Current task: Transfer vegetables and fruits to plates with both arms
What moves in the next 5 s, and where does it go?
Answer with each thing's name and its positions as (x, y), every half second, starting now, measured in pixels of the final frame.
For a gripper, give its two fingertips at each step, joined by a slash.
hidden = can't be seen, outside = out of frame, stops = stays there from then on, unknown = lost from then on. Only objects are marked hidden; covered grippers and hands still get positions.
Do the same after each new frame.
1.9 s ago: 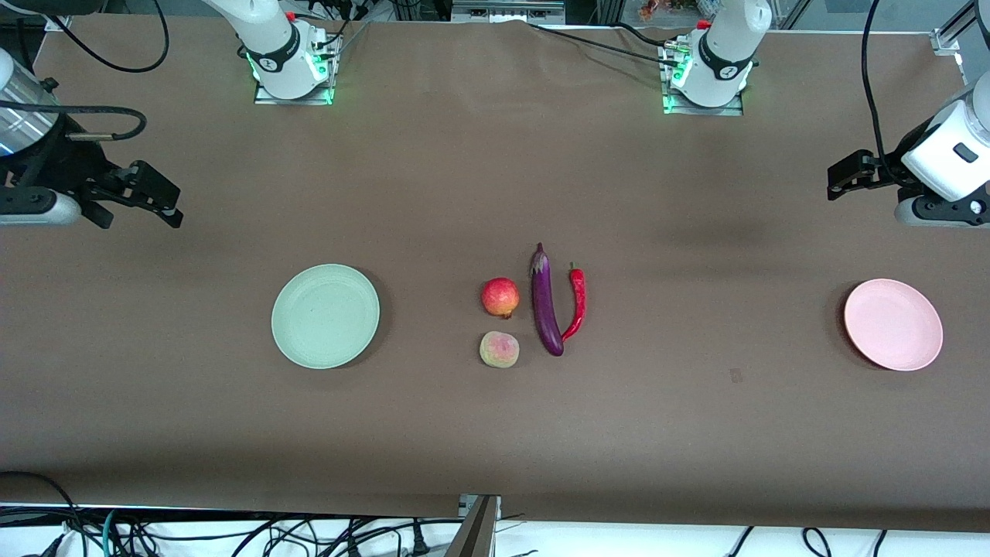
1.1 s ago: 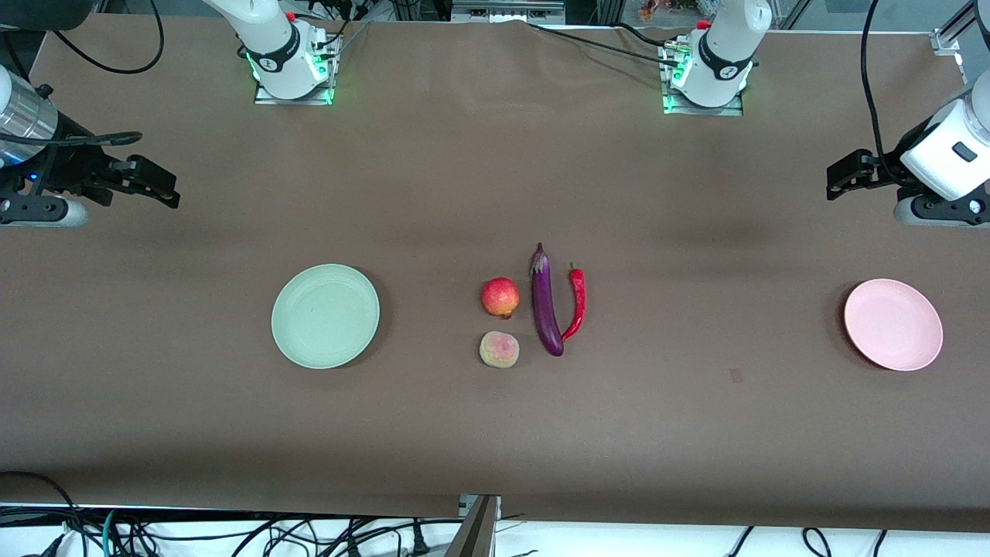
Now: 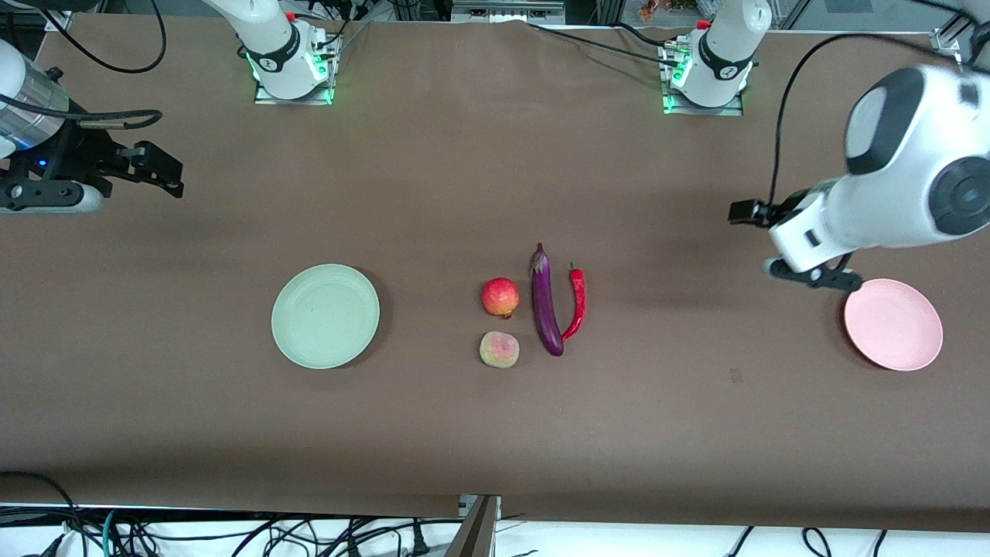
red pomegranate: (500, 297) (500, 297) (500, 297) (500, 297) (500, 297) (500, 297) (500, 297) (500, 297) (500, 297) (481, 289) (371, 314)
red chili pepper: (577, 303) (577, 303) (577, 303) (577, 303) (589, 302) (642, 301) (754, 306) (881, 320) (899, 324) stops
robot's left gripper: (735, 218)/(786, 228) (652, 275)/(697, 285) (582, 281)/(623, 283) (570, 288)/(601, 290) (574, 294)/(591, 295) (636, 285)/(644, 285) (761, 293)/(770, 294) (890, 309)/(900, 311) (909, 317)/(918, 320) (900, 316)/(933, 328) (847, 295)/(889, 320)
robot's right gripper: (114, 193)/(179, 193) (115, 194)/(179, 194) (163, 206)/(226, 203) (247, 242)/(302, 234) (358, 270)/(407, 271) (440, 278)/(483, 284) (481, 287)/(523, 290) (482, 297)/(522, 299) (483, 301)/(517, 302) (460, 295)/(497, 297) (333, 320)/(373, 313)

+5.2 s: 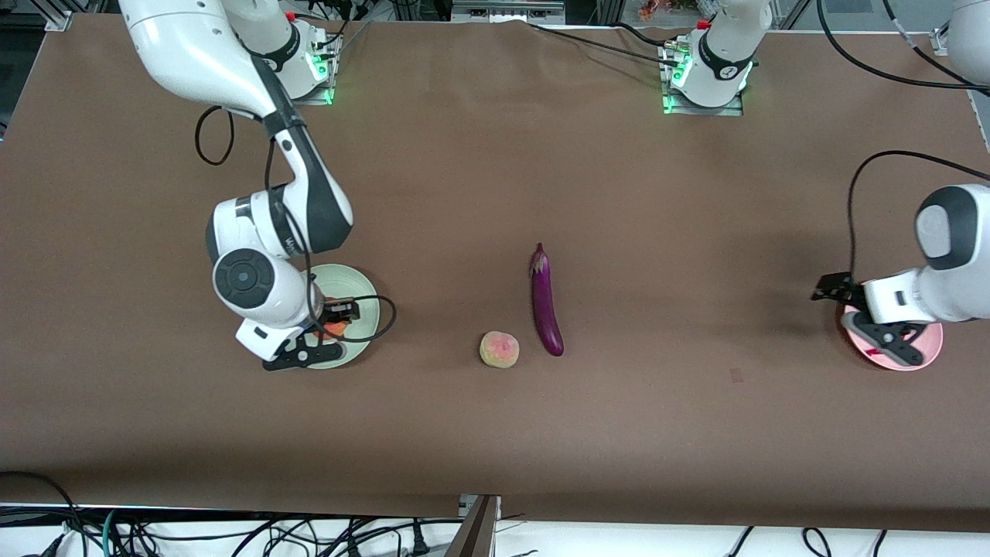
pale pink peach: (498, 350) (498, 350) (498, 350) (498, 350) (498, 350) (498, 350) (497, 350) (496, 352) (449, 351) (370, 328) (351, 315)
purple eggplant: (544, 302) (544, 302) (544, 302) (551, 301) (614, 294) (677, 286) (719, 282) hidden hidden (879, 297) (882, 300)
robot's left gripper: (817, 296)/(856, 323) (674, 286)/(715, 302) (557, 305)/(598, 305) (531, 307)/(564, 303) (546, 310)/(562, 307) (636, 289)/(654, 285) (755, 299)/(773, 302) (831, 300)/(849, 306) (895, 298)/(913, 305) (873, 298)/(904, 313) (863, 296)/(909, 322)
robot's right gripper: (308, 326)/(347, 319) (295, 332)/(332, 326) (299, 331)/(340, 327) (363, 314)/(405, 317) (417, 329)/(458, 335) (472, 342)/(510, 347) (476, 347)/(513, 350) (481, 349)/(514, 351) (425, 356)/(462, 354) (328, 333)/(365, 327) (334, 320)/(368, 315)

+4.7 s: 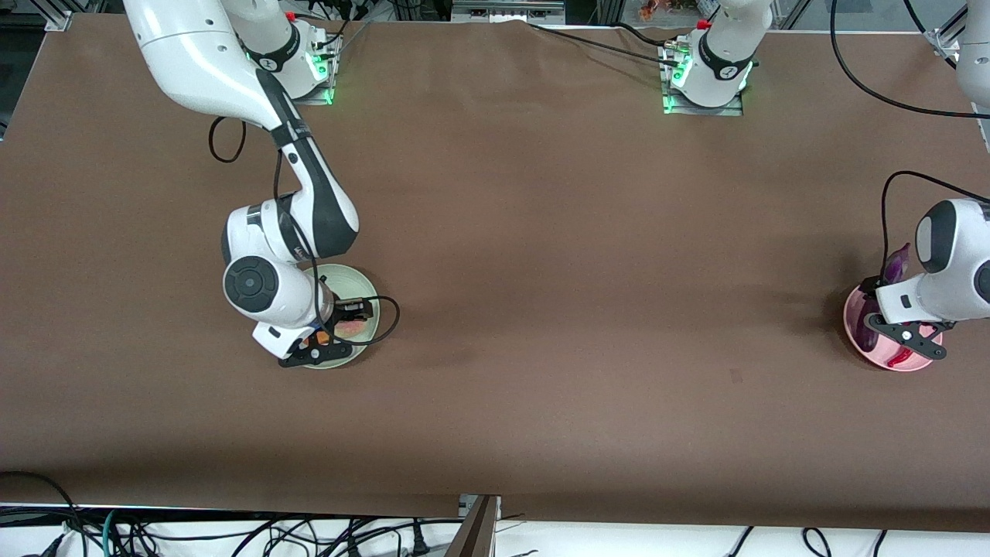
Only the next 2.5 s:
robot's left gripper: (869, 296)/(911, 318) (853, 282)/(901, 311) (841, 227)/(893, 258) (804, 224)/(869, 234) (823, 210)/(887, 214) (819, 210)/(883, 215)
robot's right gripper: (325, 323)/(361, 317) (330, 319)/(370, 314) (295, 284)/(344, 281) (190, 218)/(250, 217) (142, 190)/(203, 186) (140, 189)/(202, 183)

